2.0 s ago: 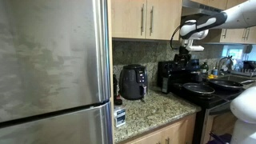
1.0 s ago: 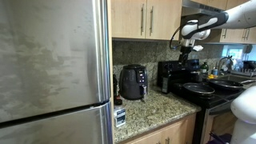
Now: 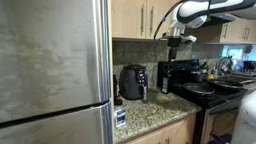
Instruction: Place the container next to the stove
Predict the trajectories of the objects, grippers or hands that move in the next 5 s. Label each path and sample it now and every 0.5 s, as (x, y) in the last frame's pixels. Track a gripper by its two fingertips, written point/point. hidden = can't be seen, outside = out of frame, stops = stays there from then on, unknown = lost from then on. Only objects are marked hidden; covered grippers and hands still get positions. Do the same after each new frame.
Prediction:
gripper: (169, 64)/(171, 65) (170, 65)/(176, 66) (176, 65)/(183, 64) (164, 64)/(171, 62) (165, 60)/(173, 58) (149, 79)/(159, 80) (144, 81)/(153, 83) (123, 86)/(127, 91) (121, 89)/(125, 94) (115, 97)/(117, 103) (116, 99)/(118, 105)

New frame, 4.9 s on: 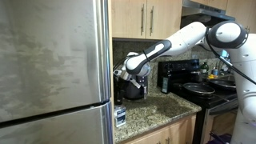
clear spice container with black lid: (119, 114) (119, 114) (117, 112) (116, 112) (116, 112) (116, 112) (116, 112) (116, 111) (116, 111) (119, 108) (127, 100)
gripper: (115, 98)/(117, 104) (119, 101)/(120, 106) (119, 102)/(120, 105) (118, 101)/(120, 105) (113, 99)/(116, 104) (113, 99)/(116, 105) (112, 100)/(116, 105) (112, 102)/(115, 106) (113, 102)/(115, 106) (115, 99)/(116, 103) (128, 89)/(127, 92)

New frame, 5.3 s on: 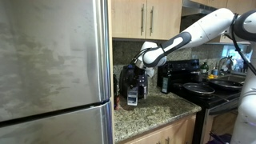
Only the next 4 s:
clear spice container with black lid: (133, 94) (146, 91) (161, 88) (163, 91) (161, 88) (158, 86) (156, 85) (154, 85) (152, 83)
gripper: (133, 85)/(131, 88) (147, 83)/(144, 85) (162, 80)/(158, 82) (166, 84)/(161, 85) (166, 83)/(161, 83) (162, 84)/(157, 83) (160, 80)/(155, 79) (159, 81)/(154, 79) (155, 78)/(150, 77)

